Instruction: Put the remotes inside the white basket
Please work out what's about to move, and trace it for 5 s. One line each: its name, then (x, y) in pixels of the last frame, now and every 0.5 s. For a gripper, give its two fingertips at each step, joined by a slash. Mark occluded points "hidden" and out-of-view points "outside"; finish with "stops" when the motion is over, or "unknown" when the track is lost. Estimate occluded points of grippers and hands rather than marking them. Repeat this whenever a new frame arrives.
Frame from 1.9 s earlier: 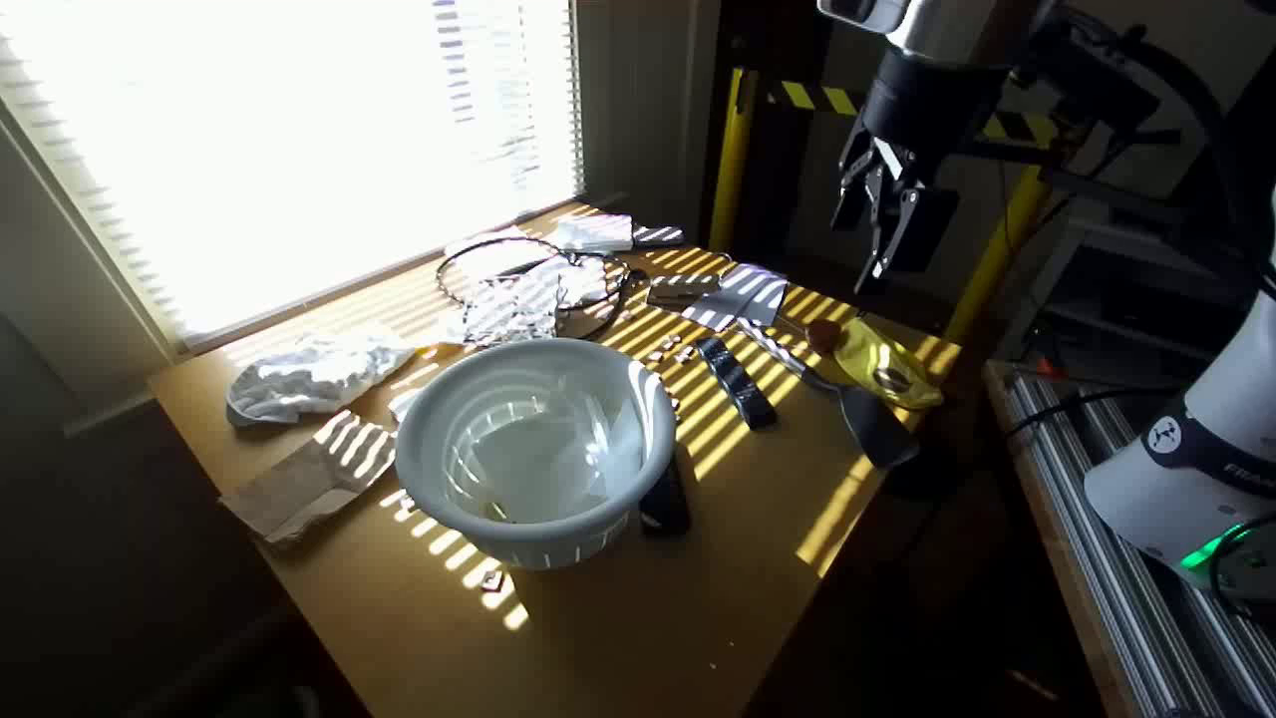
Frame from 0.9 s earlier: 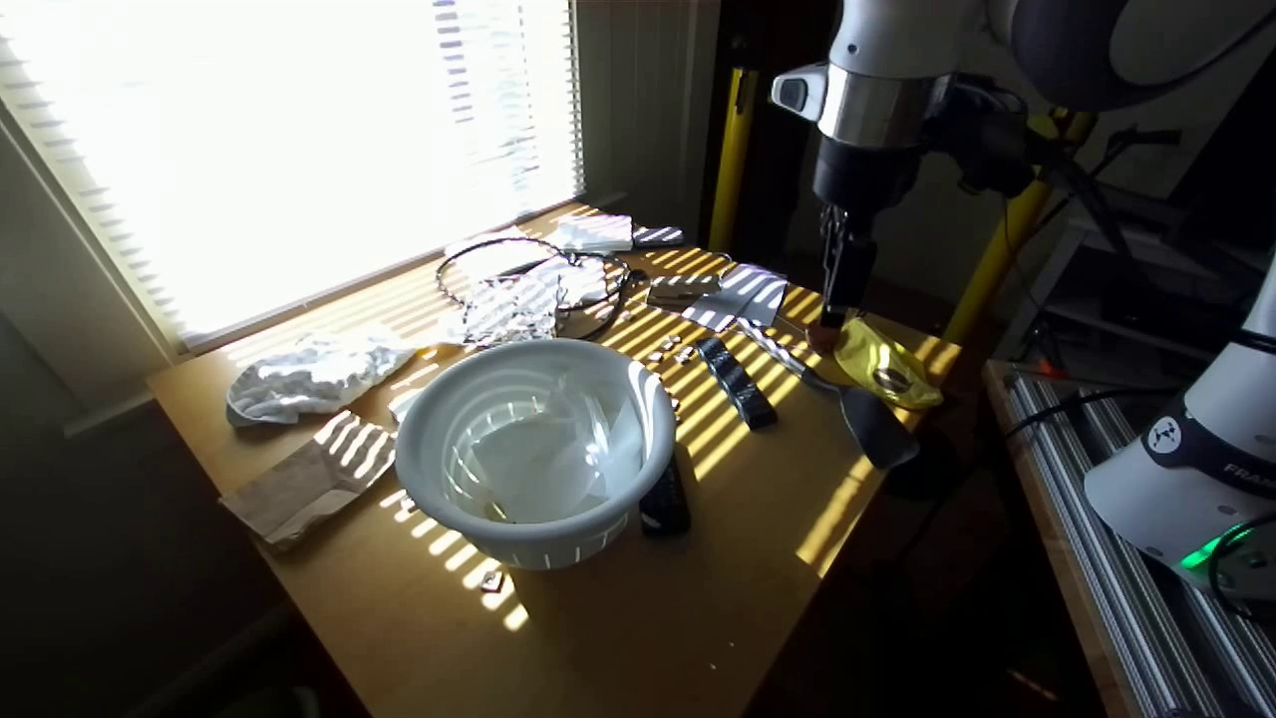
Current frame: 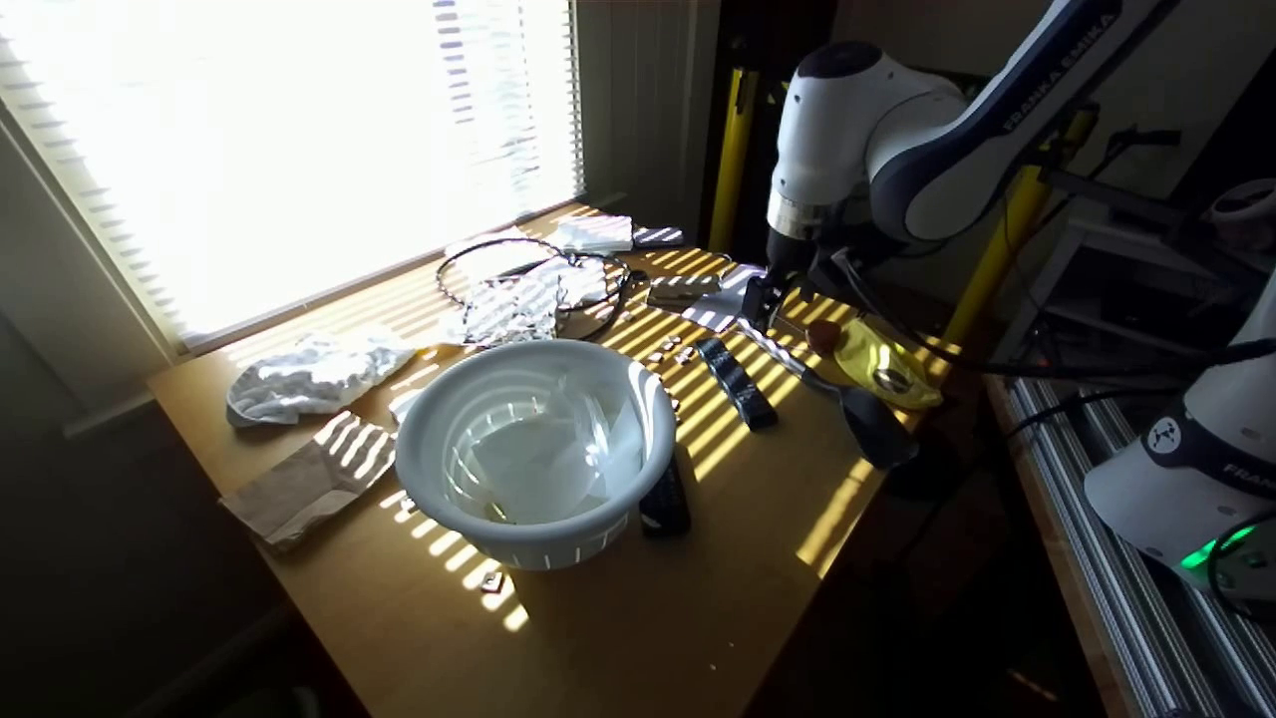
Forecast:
slim black remote: (736, 381) (736, 381) (736, 381) (736, 381) (736, 381) (736, 381) (736, 381) (737, 381) (711, 347) (671, 295) (630, 303)
gripper: (802, 299)/(760, 328) (795, 341)/(739, 360) (796, 381)/(735, 396) (781, 379)/(721, 393) (755, 368)/(701, 384) (769, 360)/(719, 378) (771, 366)/(722, 385) (769, 377)/(729, 393) (759, 383)/(732, 393) (710, 323)/(681, 328) (628, 288)/(592, 287)

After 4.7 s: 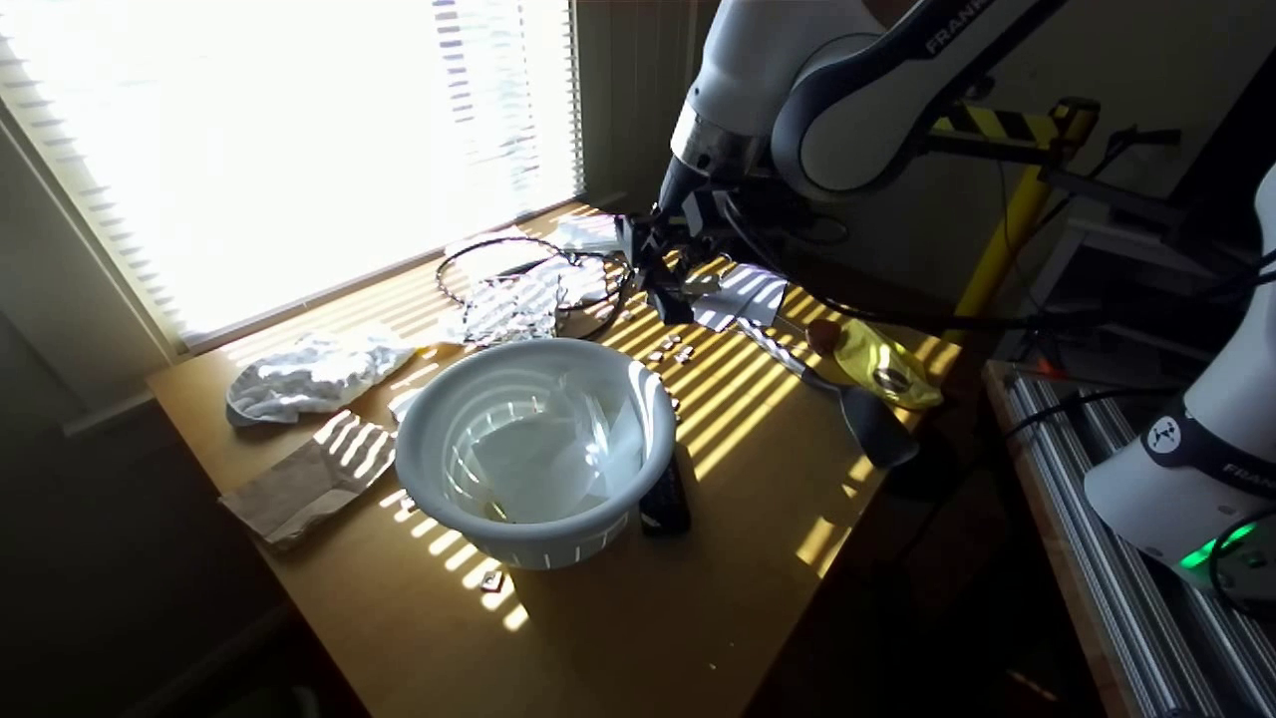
slim black remote: (652, 271) (610, 330) (568, 389) (543, 439) (550, 469) (550, 469) (550, 469) (550, 469) (550, 469) (547, 471) (533, 481)
gripper: (673, 284)/(641, 286) (590, 320)/(550, 320) (579, 404)/(542, 414) (570, 451)/(536, 469) (578, 432)/(526, 467) (631, 306)/(566, 317) (748, 275)/(687, 280) (789, 396)/(724, 409) (789, 401)/(724, 409) (729, 418)/(664, 422) (684, 430)/(620, 434)

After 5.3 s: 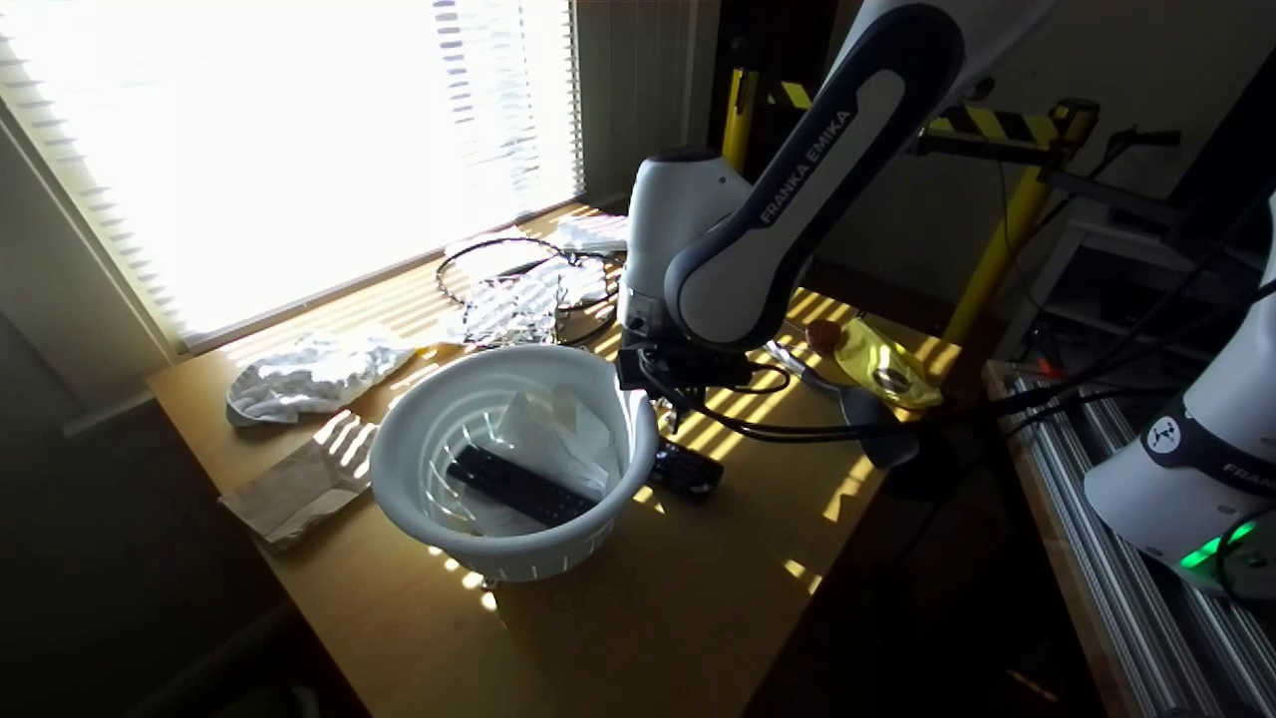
wide black remote: (662, 463) (662, 467) (662, 467) (661, 462) (641, 389) (621, 316) (582, 347) (533, 432) (504, 496) (488, 510) (478, 519)
white plastic basket: (512, 461) (496, 483) stops
gripper: (670, 428)/(606, 433) (665, 438)/(608, 452) (692, 434)/(644, 456) (688, 458)/(643, 488) (684, 462)/(658, 486) (653, 353)/(620, 365) (572, 297)/(527, 293) (502, 423)/(443, 430) (534, 509)/(484, 526) (544, 502)/(484, 526) (566, 326)/(491, 328)

